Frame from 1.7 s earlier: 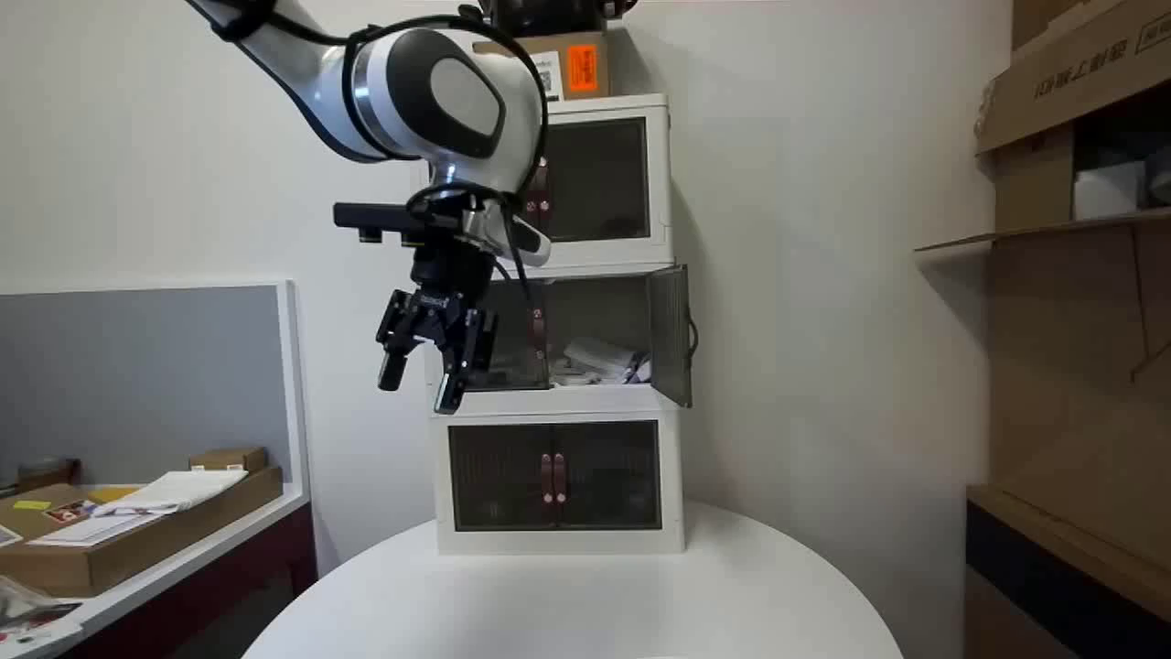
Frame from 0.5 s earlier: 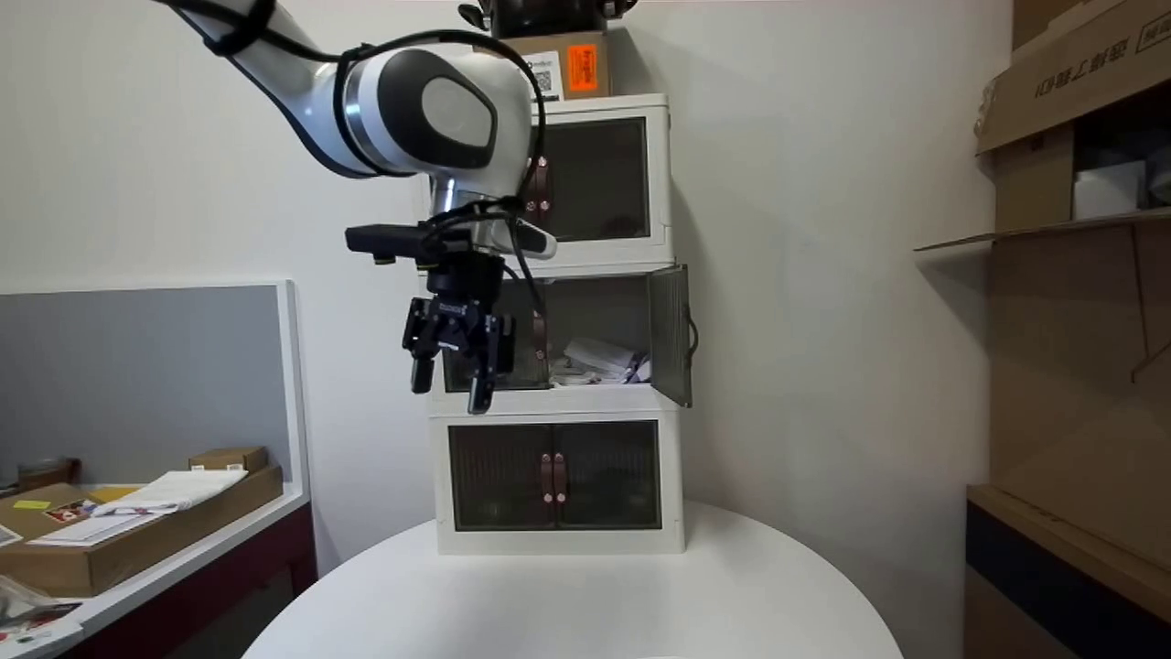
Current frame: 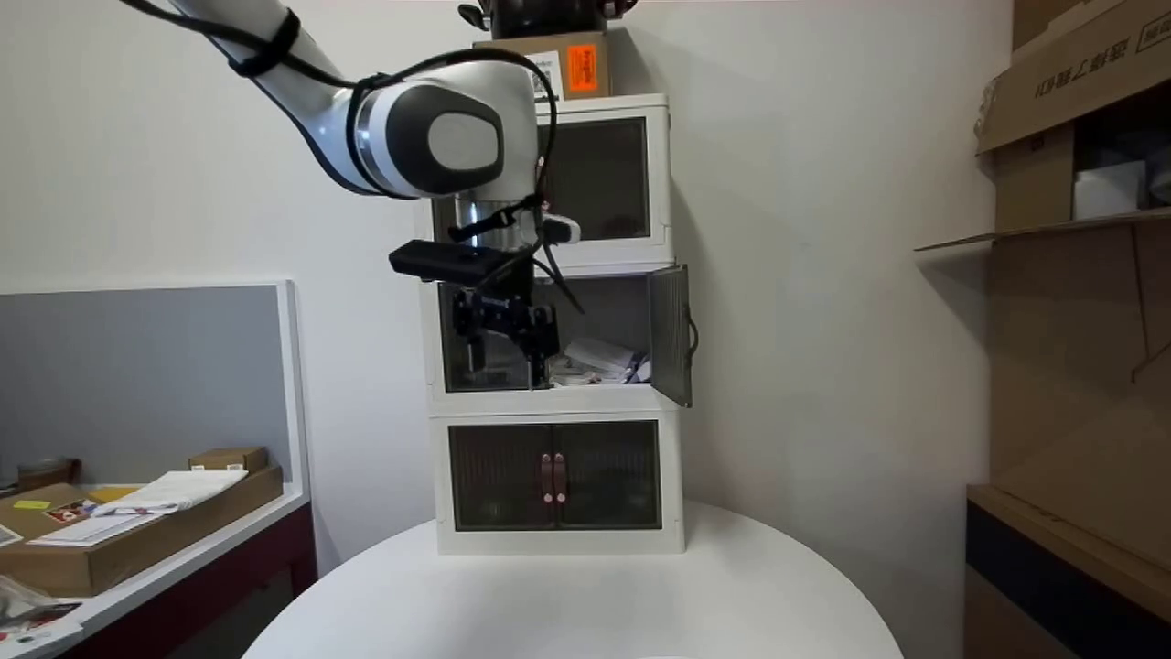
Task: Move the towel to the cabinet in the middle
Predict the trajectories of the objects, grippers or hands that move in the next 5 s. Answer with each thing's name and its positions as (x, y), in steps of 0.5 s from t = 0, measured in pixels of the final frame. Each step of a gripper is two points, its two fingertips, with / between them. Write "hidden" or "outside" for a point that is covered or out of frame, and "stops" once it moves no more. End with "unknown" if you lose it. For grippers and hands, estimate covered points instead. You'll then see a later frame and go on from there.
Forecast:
gripper: (535, 388)/(483, 373) (649, 415)/(591, 395) (711, 513)/(654, 473) (731, 584)/(671, 539) (696, 657)/(639, 605) outside outside outside outside outside outside

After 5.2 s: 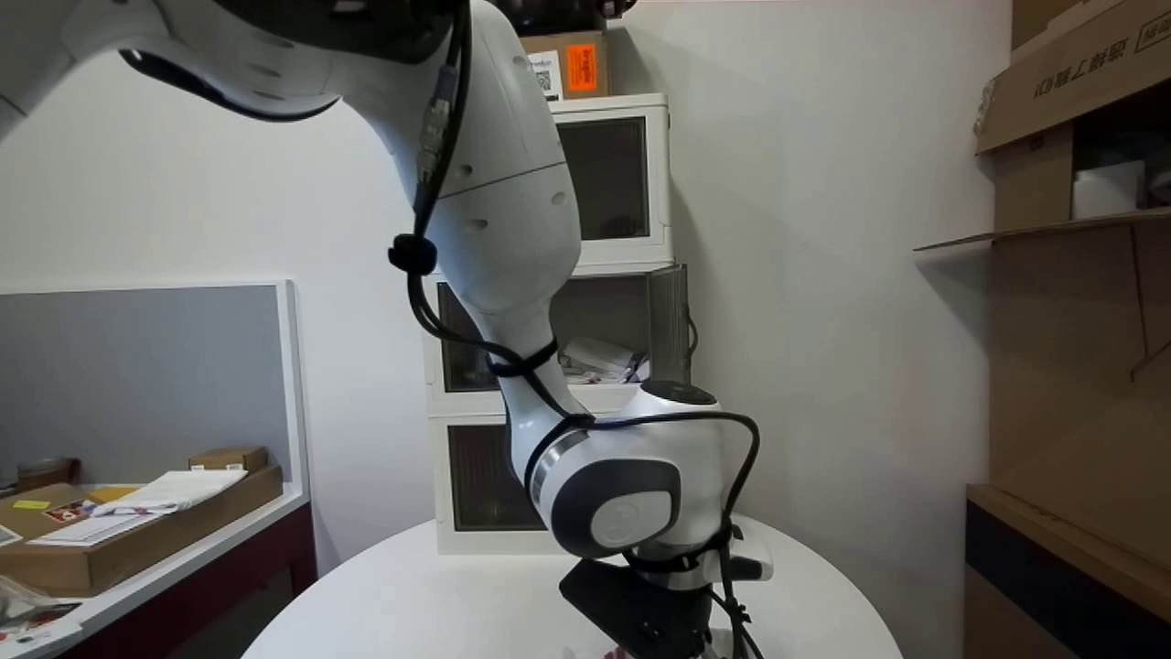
white towel: hidden hidden (607, 509) (586, 440) (578, 376) (581, 349) (586, 353) (590, 357) stops
gripper: outside (632, 561)/(629, 559) (604, 473)/(602, 471) (582, 412)/(580, 411) (570, 340)/(568, 339) (571, 311)/(569, 310) (586, 321)/(584, 320) (588, 329)/(586, 328) (589, 347)/(588, 346) stops

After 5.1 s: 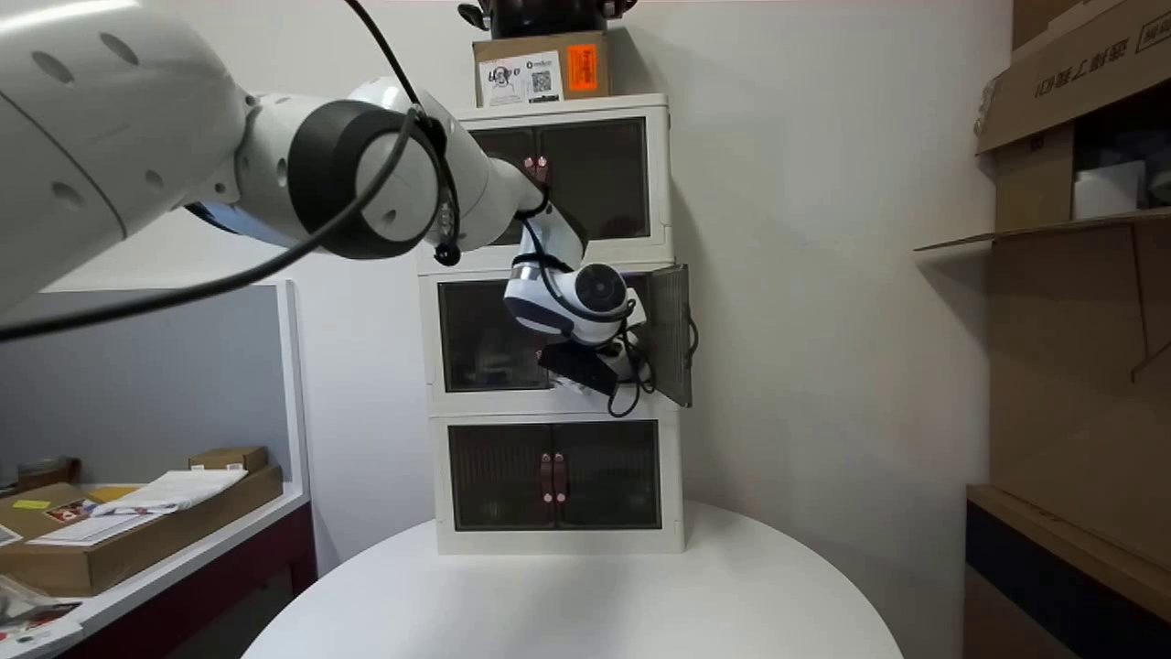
gripper: (588, 351)/(586, 350) (593, 353)/(591, 353) (596, 344)/(594, 343) (601, 346)/(590, 341) (609, 349)/(583, 338) (612, 347)/(574, 330) (614, 352)/(574, 334) (610, 348)/(567, 329) (595, 395)/(547, 377) (541, 426)/(482, 412) (537, 414)/(468, 421)

